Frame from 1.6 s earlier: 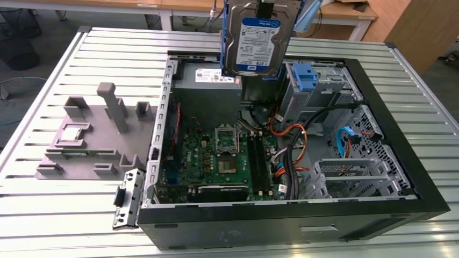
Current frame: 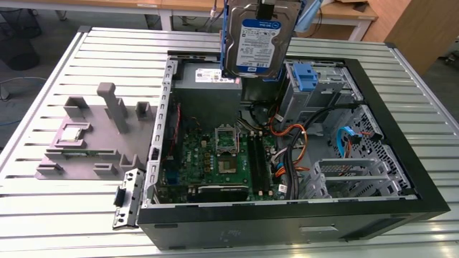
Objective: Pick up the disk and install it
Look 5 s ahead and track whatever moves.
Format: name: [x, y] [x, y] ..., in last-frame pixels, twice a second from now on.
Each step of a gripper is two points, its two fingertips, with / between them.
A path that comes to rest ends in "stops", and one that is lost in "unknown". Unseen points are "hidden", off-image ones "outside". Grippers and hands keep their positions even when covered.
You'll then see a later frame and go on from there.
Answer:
hard disk in blue caddy: [260, 37] [260, 38] [261, 39] [261, 41] [262, 42] [263, 44] [263, 47] [264, 49] [264, 51] [265, 53] [266, 56]
gripper: [261, 9]/[262, 18] [261, 10]/[262, 19] [261, 11]/[263, 20] [262, 13]/[263, 23] [262, 15]/[264, 25] [263, 17]/[264, 27] [263, 19]/[265, 29] [264, 22]/[266, 32] [265, 24]/[266, 34] [265, 26]/[267, 37] [266, 28]/[268, 39]

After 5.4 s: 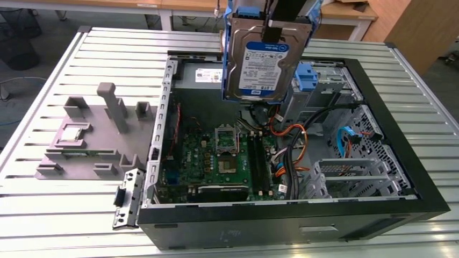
hard disk in blue caddy: [266, 57] [266, 58] [266, 59] [267, 59] [268, 62] [269, 67] [271, 73] [273, 80] [275, 88] [277, 95] [279, 102]
gripper: [266, 30]/[268, 41] [267, 31]/[268, 42] [267, 31]/[268, 42] [267, 31]/[269, 42] [267, 34]/[269, 45] [269, 39]/[271, 51] [271, 46]/[273, 58] [273, 53]/[275, 66] [275, 60]/[277, 74] [277, 68]/[279, 83] [279, 74]/[281, 91]

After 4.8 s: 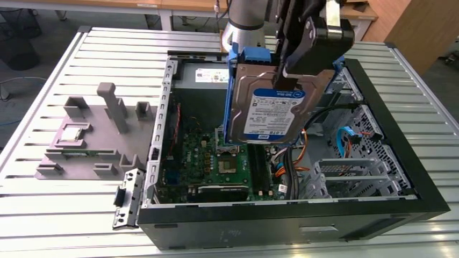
hard disk in blue caddy: [278, 99] [280, 106] [281, 112] [283, 118] [287, 119] [291, 120] [295, 121] [303, 121] [312, 121] [320, 121] [321, 121]
gripper: [278, 72]/[280, 87] [280, 79]/[283, 95] [282, 85]/[285, 103] [283, 91]/[286, 109] [284, 94]/[287, 112] [288, 94]/[291, 113] [296, 94]/[300, 113] [304, 94]/[309, 113] [314, 94]/[319, 113] [321, 95]/[327, 113] [323, 95]/[329, 113]

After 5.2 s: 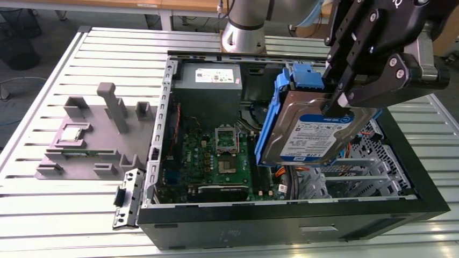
hard disk in blue caddy: [321, 121] [322, 121] [330, 121] [339, 121] [349, 121] [359, 121] [369, 121] [380, 121] [388, 122] [394, 123] [398, 126]
gripper: [323, 95]/[329, 113] [324, 95]/[330, 113] [331, 95]/[337, 113] [340, 95]/[347, 113] [349, 95]/[357, 113] [361, 95]/[369, 113] [374, 96]/[382, 113] [386, 96]/[395, 114] [396, 96]/[406, 114] [400, 99]/[409, 117] [403, 103]/[412, 120]

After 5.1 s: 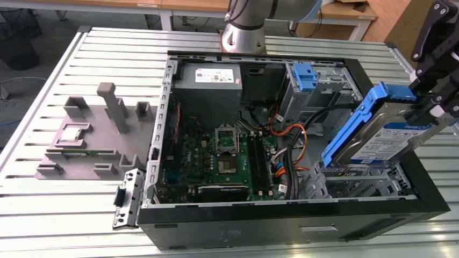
hard disk in blue caddy: [399, 127] [398, 129] [397, 131] [395, 133] [394, 134] [392, 135] [390, 137] [388, 138] [384, 141] [381, 144] [377, 147]
gripper: [403, 103]/[413, 120] [403, 107]/[412, 124] [402, 108]/[411, 125] [401, 111]/[410, 127] [399, 112]/[408, 129] [399, 112]/[408, 129] [397, 114]/[406, 131] [394, 117]/[403, 134] [392, 121]/[400, 137] [388, 125]/[395, 141] [384, 129]/[391, 145]

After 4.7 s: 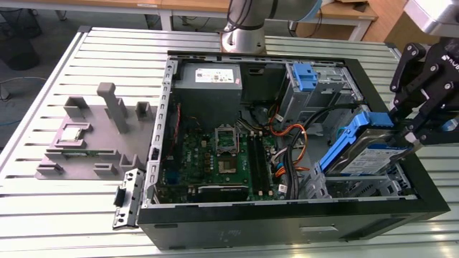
hard disk in blue caddy: [379, 145] [375, 148] [372, 151] [369, 154] [354, 166] [345, 174] stops
gripper: [386, 127]/[394, 143] [382, 131]/[390, 146] [379, 135]/[386, 150] [376, 138]/[382, 153] [375, 138]/[382, 153] [375, 136]/[383, 156] [374, 136]/[383, 156] [372, 138]/[380, 158] [366, 136]/[374, 155] [363, 138]/[371, 156] [362, 139]/[369, 158]

